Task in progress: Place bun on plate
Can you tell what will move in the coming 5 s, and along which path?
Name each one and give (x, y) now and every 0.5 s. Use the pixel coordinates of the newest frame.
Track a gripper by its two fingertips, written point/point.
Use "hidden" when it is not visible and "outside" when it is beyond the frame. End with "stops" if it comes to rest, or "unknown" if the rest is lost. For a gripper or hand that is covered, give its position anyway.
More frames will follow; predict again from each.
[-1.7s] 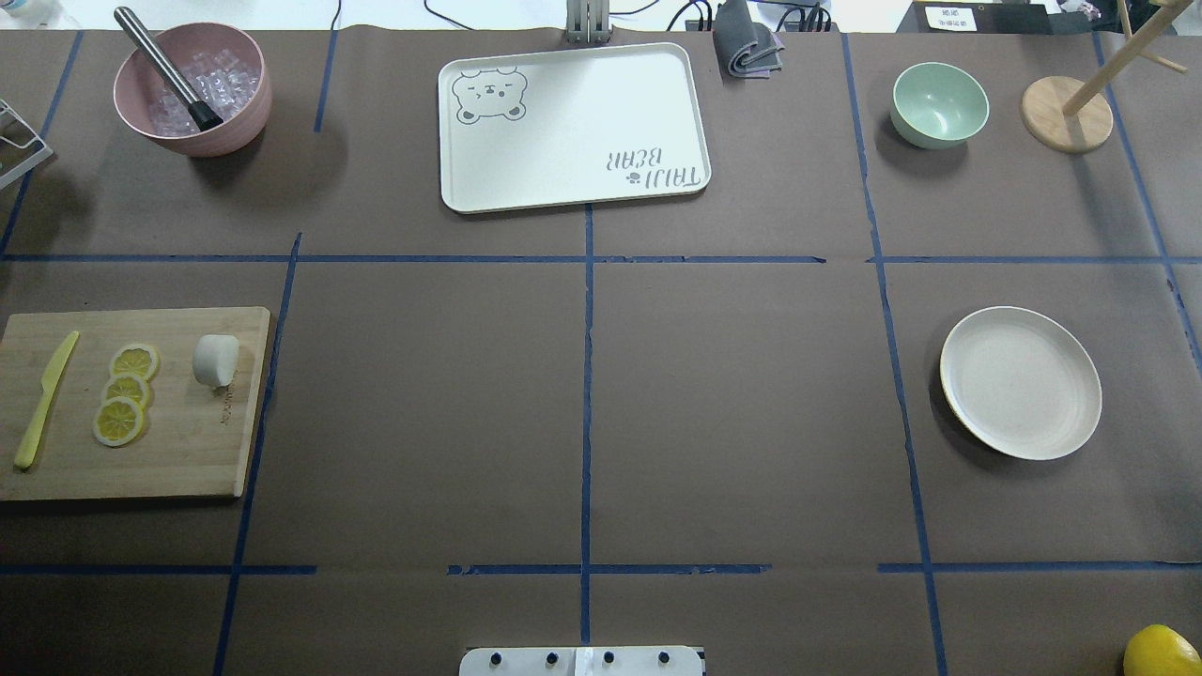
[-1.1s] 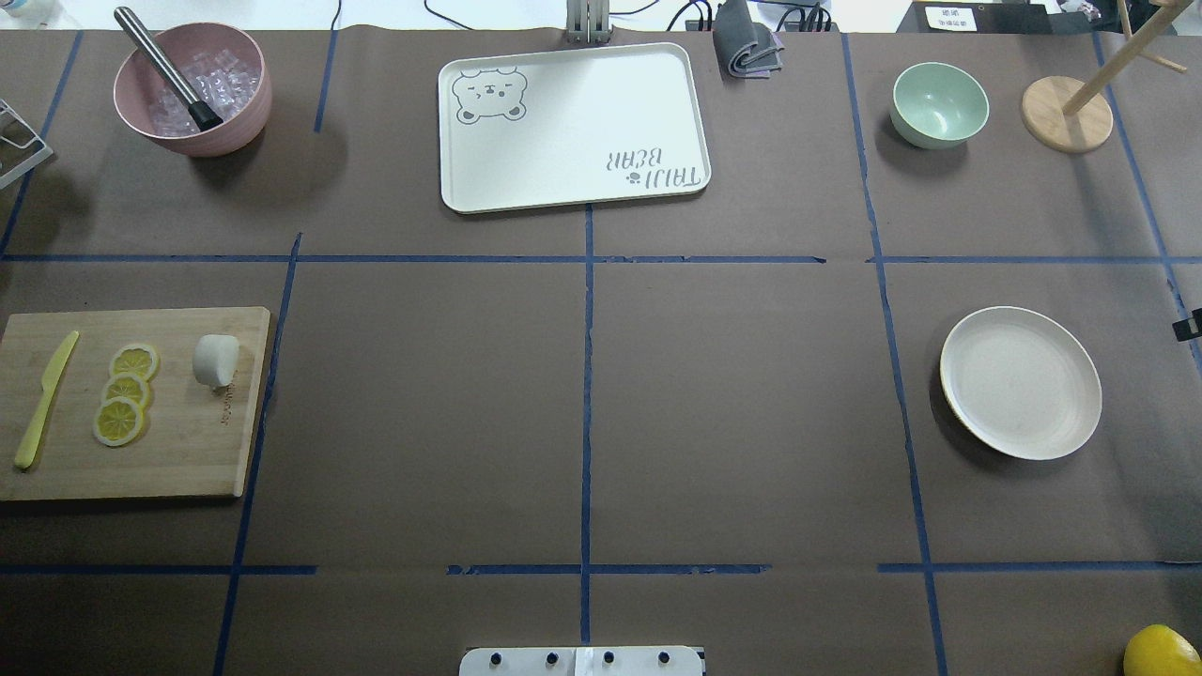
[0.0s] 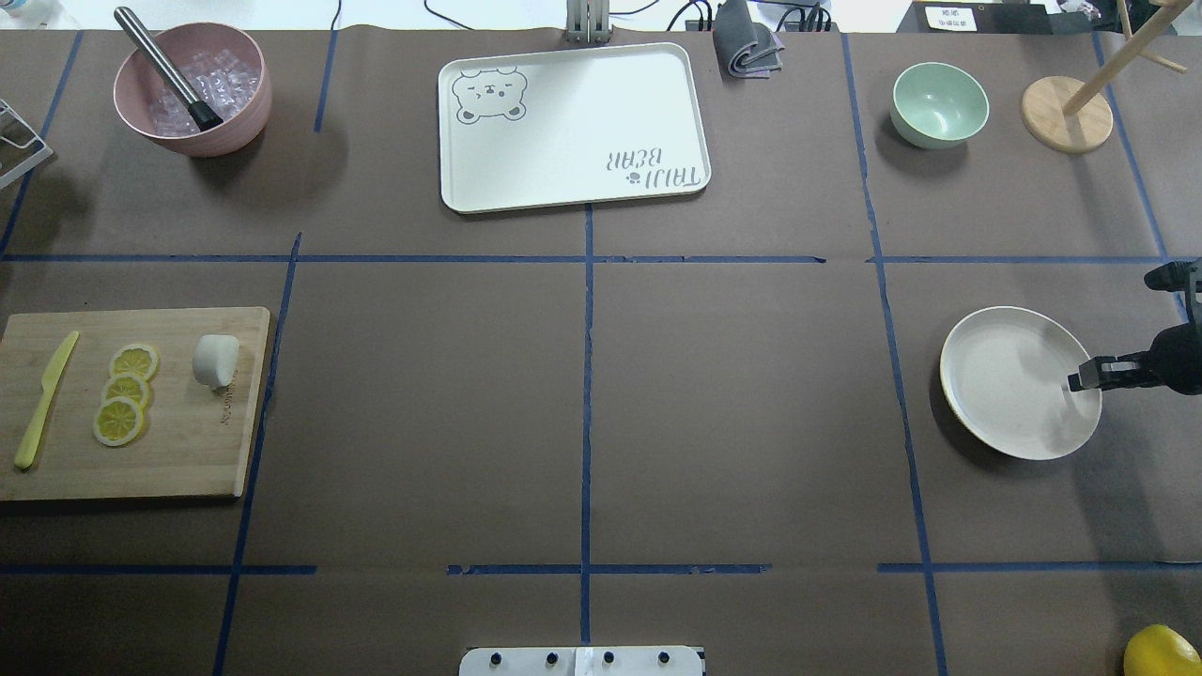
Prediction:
round white plate: (1020, 383) (944, 348) (868, 314) (730, 316) (605, 336) (570, 356) stops
robot's right gripper: (1067, 383)/(1095, 383) (1043, 368)/(1046, 368) (950, 313)/(953, 313) (802, 307)/(805, 308) (663, 344)/(666, 345) (641, 363)/(652, 366) (695, 303)/(762, 319) (896, 232)/(968, 232) (1134, 210)/outside outside outside

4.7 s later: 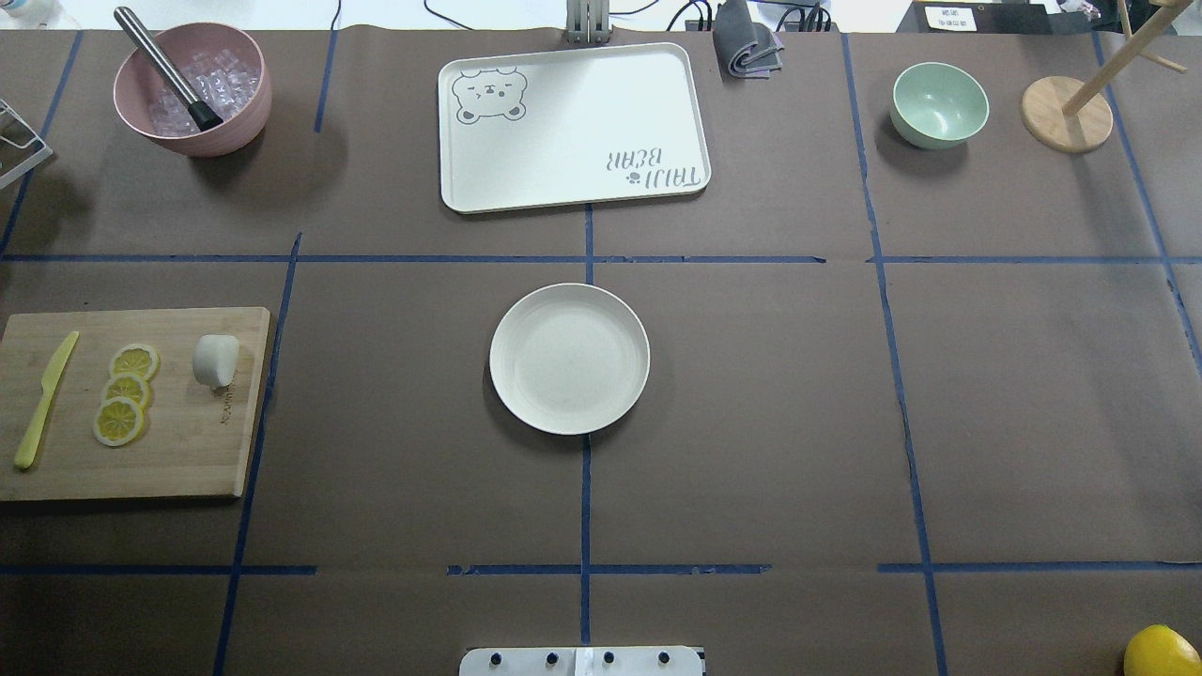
small white bun: (216, 359) (216, 359) (216, 359) (216, 359) (216, 359) (216, 359) (280, 341) (344, 323) (490, 350) (562, 374) (563, 377)
robot's left gripper: outside outside outside/(29, 270) (117, 311)/(186, 318) (168, 355)/(234, 365) (188, 363)/(238, 371) (224, 361)/(234, 362) (319, 321)/(328, 321) (498, 354)/(509, 352) (564, 385)/(584, 382) (529, 371)/(597, 362)

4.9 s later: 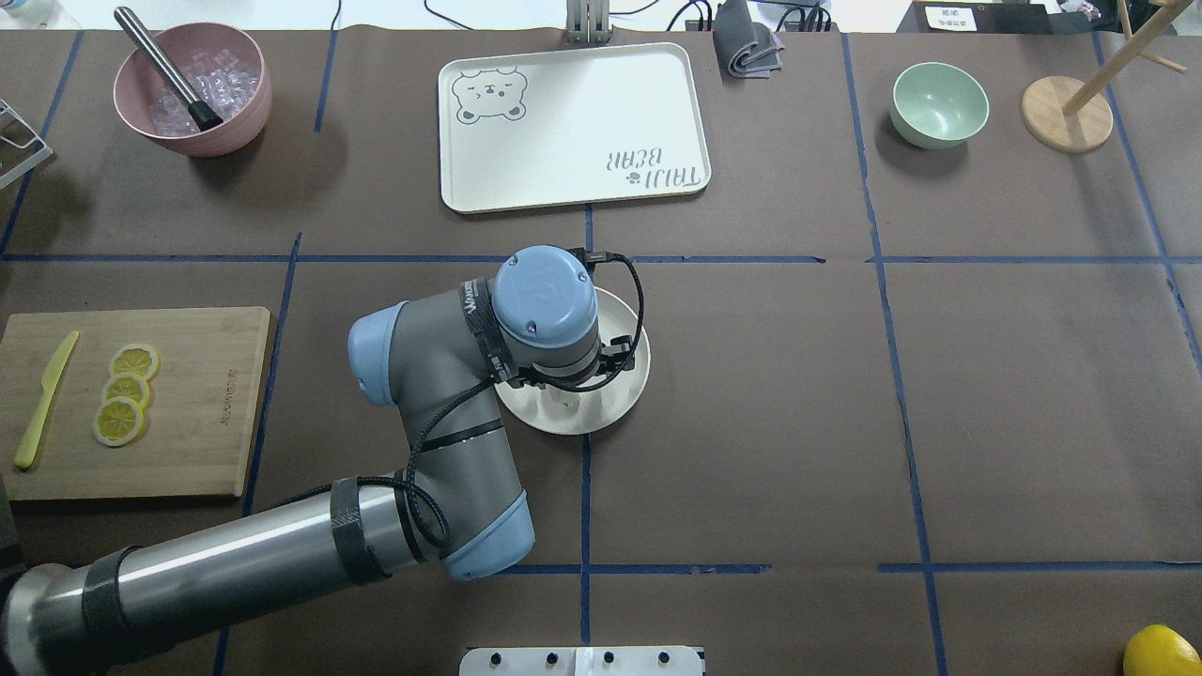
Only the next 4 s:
robot's left gripper: (546, 380)/(602, 372) (428, 338)/(501, 340) (190, 273)/(257, 298) outside outside outside outside stops

